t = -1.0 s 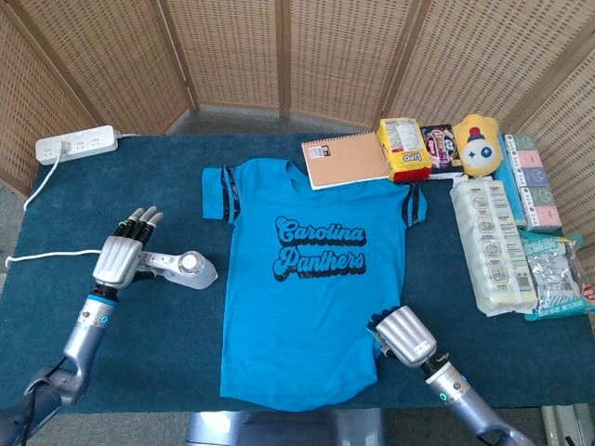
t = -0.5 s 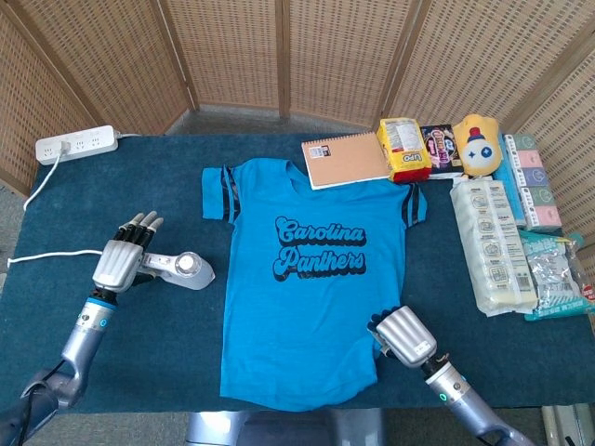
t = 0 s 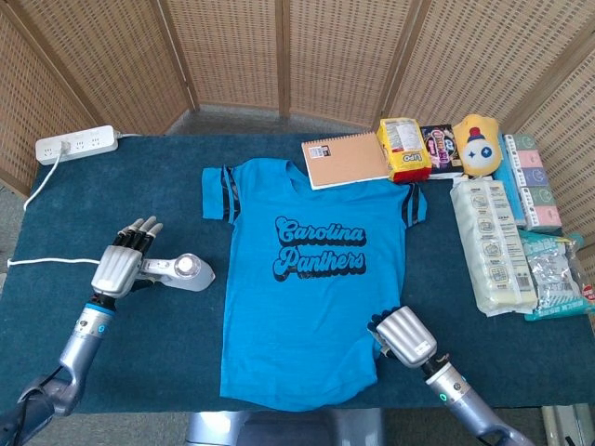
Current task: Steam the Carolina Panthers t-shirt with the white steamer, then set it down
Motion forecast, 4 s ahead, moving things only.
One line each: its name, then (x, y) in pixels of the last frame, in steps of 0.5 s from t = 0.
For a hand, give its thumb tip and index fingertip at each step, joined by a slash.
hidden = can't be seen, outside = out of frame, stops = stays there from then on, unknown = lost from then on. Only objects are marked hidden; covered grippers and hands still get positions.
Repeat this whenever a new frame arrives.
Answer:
left robot hand: (158, 275)/(161, 226) (161, 278)/(164, 231) (158, 280)/(161, 238) (150, 287)/(152, 244) (128, 293)/(125, 247) (99, 293)/(88, 245) (90, 291)/(74, 243) (70, 297)/(54, 253) (50, 308)/(37, 269)
right robot hand: (374, 334)/(371, 326) (374, 334)/(371, 326) (374, 334)/(371, 326) (374, 335)/(371, 327) (381, 337)/(378, 327) (396, 337)/(392, 321) (411, 338)/(398, 302) (430, 330)/(417, 288) (447, 317)/(441, 283)

